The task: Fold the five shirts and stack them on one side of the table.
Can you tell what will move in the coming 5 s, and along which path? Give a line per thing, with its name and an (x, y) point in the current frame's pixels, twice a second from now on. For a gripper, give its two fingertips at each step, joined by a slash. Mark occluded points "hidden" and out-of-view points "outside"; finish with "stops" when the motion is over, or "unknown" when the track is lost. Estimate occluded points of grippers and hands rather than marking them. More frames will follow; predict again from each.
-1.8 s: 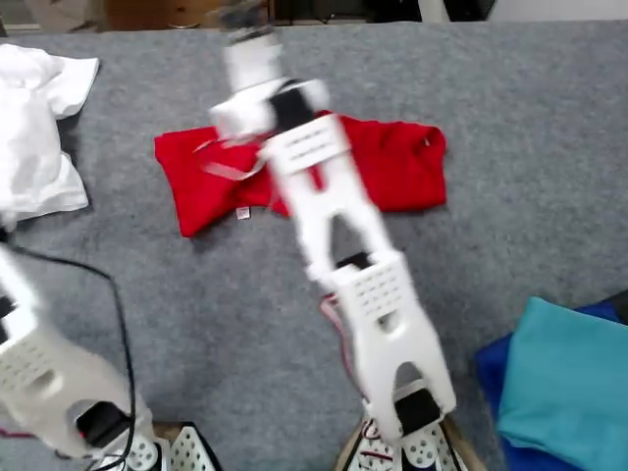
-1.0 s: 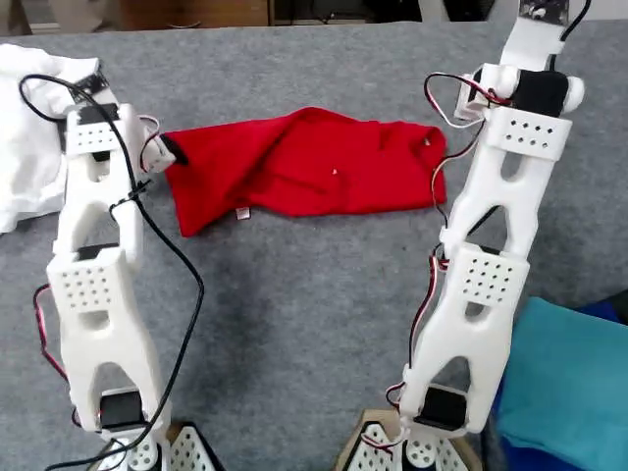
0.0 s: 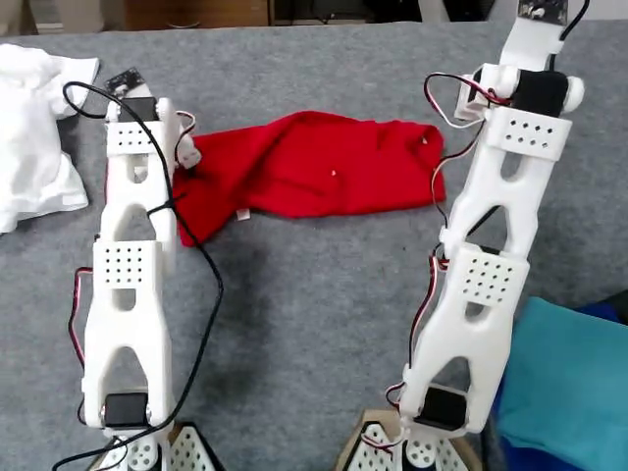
red shirt: (298, 171) (215, 174) (244, 174) (274, 174) (277, 171) (284, 175) (284, 175) (280, 173) (265, 169) stops
left gripper: (190, 176)/(177, 180) (98, 162)/(91, 166) (188, 151)/(181, 153) (278, 140)/(270, 140) (323, 151)/(311, 150) (351, 148)/(320, 148) (321, 118)/(277, 133) (279, 151)/(268, 150) (226, 152)/(213, 154) (196, 140)/(175, 149) (167, 128)/(137, 144)
right gripper: (482, 115)/(496, 118) (482, 115)/(496, 118) (482, 125)/(496, 128) (483, 134)/(496, 137) (476, 139)/(490, 142) (474, 142)/(488, 145) (474, 144)/(487, 147) (442, 146)/(456, 147) (348, 145)/(363, 142) (326, 156)/(340, 153) (303, 168)/(317, 165)

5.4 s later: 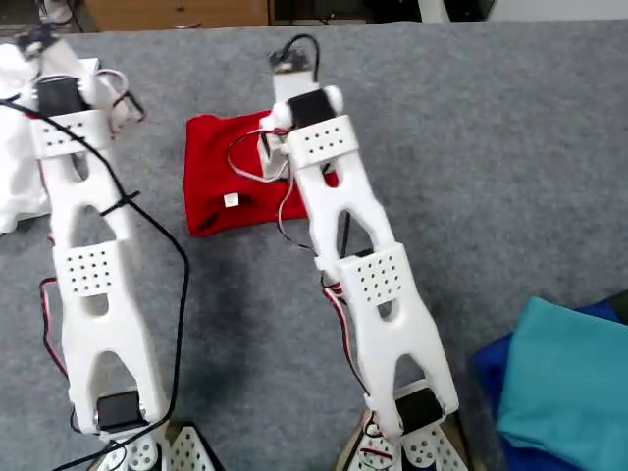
red shirt: (261, 172) (267, 173) (273, 173) (276, 174) (276, 174) (276, 174) (279, 172) (296, 171) (321, 163) (320, 164) (312, 169)
left gripper: (143, 119)/(107, 139) (143, 124)/(116, 139) (143, 129)/(124, 138) (127, 143)/(111, 150) (100, 162)/(85, 171) (73, 182)/(58, 191) (63, 187)/(48, 196) (60, 189)/(44, 198) (60, 189)/(44, 198) (60, 199)/(45, 207) (57, 210)/(42, 217)
right gripper: (286, 178)/(298, 174) (306, 178)/(320, 173) (326, 178)/(341, 173) (323, 186)/(337, 184) (303, 200)/(317, 202) (284, 214)/(297, 221) (291, 215)/(302, 221) (318, 212)/(328, 217) (375, 173)/(385, 178) (339, 163)/(350, 169) (308, 190)/(339, 198)

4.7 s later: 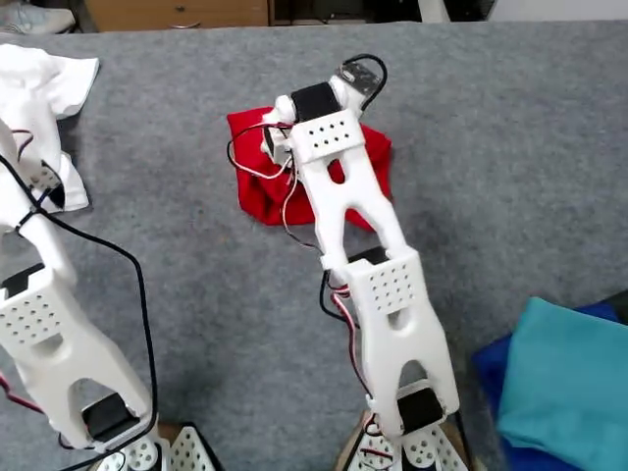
red shirt: (312, 169) (312, 169) (312, 169) (312, 169) (312, 169) (312, 168) (313, 168) (315, 168) (333, 165) (420, 151) (507, 136)
left gripper: (61, 206)/(46, 213) (57, 210)/(42, 217) (57, 210)/(42, 217) (59, 209)/(44, 216) (65, 207)/(49, 214) (81, 202)/(65, 209) (85, 202)/(68, 209) (88, 201)/(71, 208) (89, 202)/(73, 209) (84, 205)/(68, 212) (80, 209)/(63, 216)
right gripper: (296, 174)/(308, 179) (311, 198)/(342, 205) (315, 211)/(347, 218) (314, 210)/(351, 227) (313, 206)/(362, 239) (314, 183)/(358, 222) (320, 187)/(352, 215) (325, 191)/(346, 209) (348, 188)/(359, 198) (440, 159)/(449, 169) (532, 130)/(540, 139)

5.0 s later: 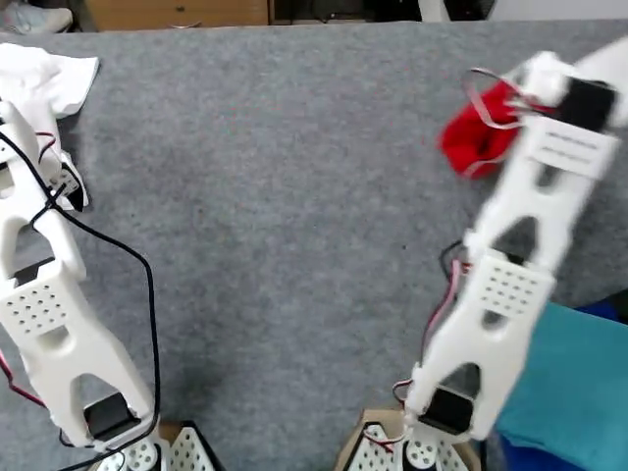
red shirt: (507, 136) (547, 195) (579, 253) (580, 308) (578, 346) (574, 358) (570, 371) (567, 378) stops
left gripper: (80, 209)/(63, 216) (89, 199)/(68, 210) (96, 192)/(72, 206) (98, 197)/(73, 210) (103, 199)/(77, 212) (112, 197)/(85, 209) (121, 195)/(93, 206) (125, 208)/(96, 218) (125, 259)/(97, 267) (125, 299)/(102, 304) (120, 290)/(100, 294)
right gripper: (532, 130)/(540, 139) (583, 193)/(588, 204) (624, 258)/(626, 270) (626, 326)/(626, 338) (626, 367)/(626, 379) outside outside outside (464, 239)/(486, 242) (365, 202)/(384, 199) (363, 234)/(382, 231)

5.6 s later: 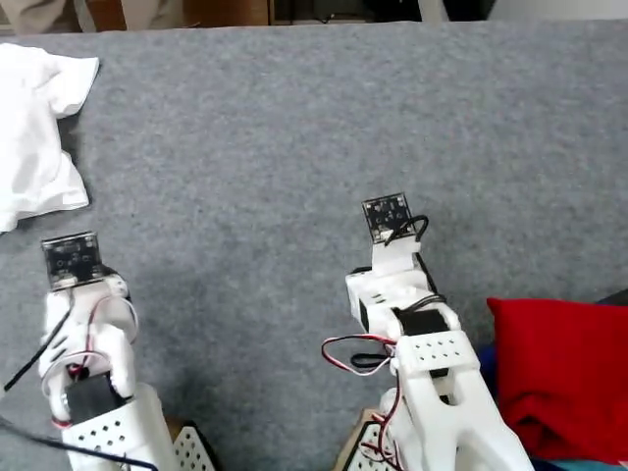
white shirt: (35, 134) (35, 134) (35, 134) (37, 133) (38, 134) (118, 160) (196, 203) (244, 263) (254, 277) (263, 291) (267, 296)
left gripper: (114, 280)/(98, 283) (70, 223)/(49, 234) (27, 166)/(0, 185) (56, 165)/(16, 184) (57, 158)/(45, 165) (159, 157)/(147, 160) (248, 189)/(236, 187) (280, 262)/(268, 256) outside outside outside
right gripper: (360, 273)/(380, 270) (358, 260)/(376, 256) (356, 247)/(373, 241) (361, 226)/(378, 221) (386, 226)/(402, 222) (422, 253)/(437, 249) (450, 277)/(464, 272) (419, 279)/(435, 267) (331, 262)/(355, 244) (243, 245)/(274, 221) (207, 237)/(243, 213)

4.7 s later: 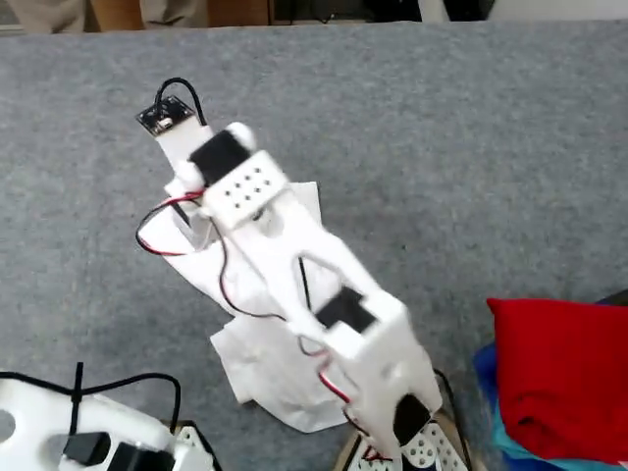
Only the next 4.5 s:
white shirt: (267, 296) (267, 296) (267, 296) (182, 275) (103, 246) (146, 223) (215, 240) (225, 235) stops
left gripper: outside outside outside outside outside outside outside (139, 298)/(96, 317) (145, 279)/(106, 299) (155, 246)/(122, 270)
right gripper: (208, 238)/(242, 212) (206, 237)/(243, 214) (226, 220)/(242, 211) (117, 179)/(127, 172) (30, 132)/(40, 124) (173, 102)/(185, 95) (318, 142)/(333, 138) (341, 157)/(363, 153) (363, 166)/(389, 163) (386, 171)/(413, 170)

